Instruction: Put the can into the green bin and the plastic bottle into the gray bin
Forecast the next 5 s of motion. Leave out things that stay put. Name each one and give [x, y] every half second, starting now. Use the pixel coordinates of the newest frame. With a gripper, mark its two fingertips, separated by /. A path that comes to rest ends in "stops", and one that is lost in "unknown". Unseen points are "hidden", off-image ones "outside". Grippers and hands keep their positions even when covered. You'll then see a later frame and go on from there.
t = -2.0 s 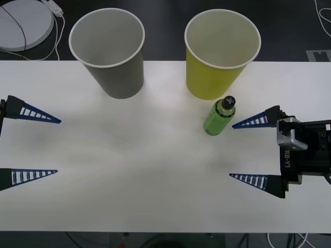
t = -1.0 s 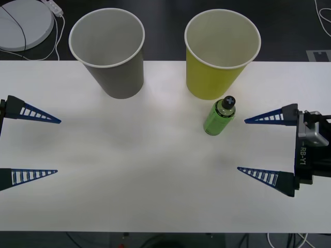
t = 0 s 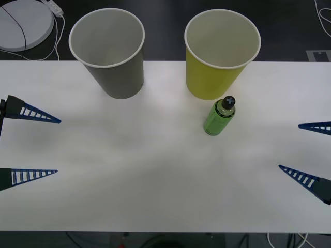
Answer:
robot's right gripper: [281, 166]/[298, 128] [303, 172]/[326, 138] [304, 171]/[327, 142] [292, 161]/[315, 132] [277, 159]/[299, 132] [259, 150]/[282, 125] [245, 141]/[268, 118] [232, 138]/[253, 115] [221, 134]/[242, 111] [213, 128]/[234, 105] [208, 124]/[230, 102]

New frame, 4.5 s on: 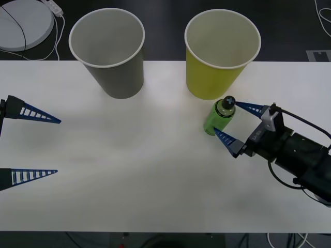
green plastic bottle: [219, 117] [219, 117] [219, 117] [218, 117] [218, 118] [218, 119] [226, 122] [235, 128] [239, 129] [243, 129] [243, 124]
robot's right gripper: [213, 128]/[235, 105] [209, 125]/[230, 102] [200, 122]/[221, 100] [202, 118]/[215, 104] [205, 114]/[211, 108] [205, 114]/[211, 108] [212, 117]/[218, 110] [221, 124]/[227, 116] [227, 127]/[232, 120] [226, 125]/[231, 118] [225, 123]/[231, 116]

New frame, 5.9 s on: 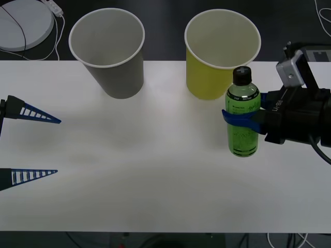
green plastic bottle: [243, 114] [240, 105] [234, 98] [219, 87] [204, 64] [189, 46] [173, 28] [154, 15] [137, 13] [120, 12] [109, 8]
robot's right gripper: [223, 110]/[229, 102] [220, 102]/[226, 94] [214, 96]/[219, 88] [197, 86]/[203, 78] [183, 65]/[188, 56] [166, 45]/[172, 37] [149, 21]/[157, 14] [129, 8]/[137, 1] [113, 8]/[122, 1] [99, 9]/[109, 2] [90, 5]/outside

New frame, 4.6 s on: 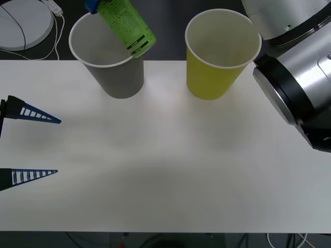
green plastic bottle: [117, 12] [107, 7] [102, 3] [99, 0] [102, 31] [108, 53] [104, 53] [109, 49] [115, 48] stops
robot's right gripper: [96, 8]/[106, 2] [89, 4]/outside outside outside outside outside outside outside [102, 3]/outside [120, 20]/outside [143, 47]/[168, 13]

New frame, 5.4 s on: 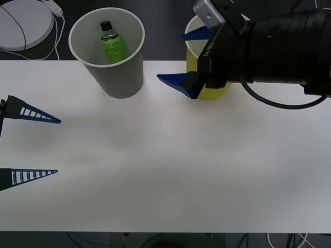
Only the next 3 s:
robot's right gripper: [161, 77]/[184, 41] [187, 110]/[202, 70] [207, 137]/[215, 92] [219, 152]/[223, 106] [229, 162]/[231, 116] [241, 164]/[242, 117] [248, 169]/[248, 123]

